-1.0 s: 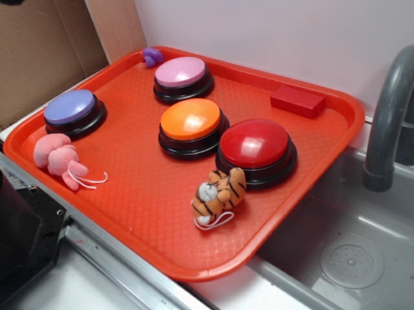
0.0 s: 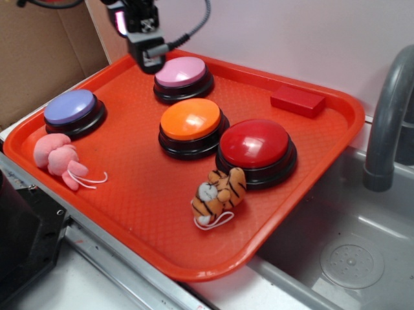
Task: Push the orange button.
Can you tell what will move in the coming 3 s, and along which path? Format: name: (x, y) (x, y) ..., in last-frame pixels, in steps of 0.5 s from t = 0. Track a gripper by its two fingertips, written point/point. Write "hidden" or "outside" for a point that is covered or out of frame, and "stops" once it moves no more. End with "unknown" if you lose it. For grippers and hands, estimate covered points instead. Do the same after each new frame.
robot's right gripper: (131, 40)/(153, 66) (176, 73)/(195, 101) (186, 108)/(208, 132) (181, 109)/(203, 133) (165, 82)/(185, 106) (145, 63)/(166, 85) (148, 55)/(167, 80)

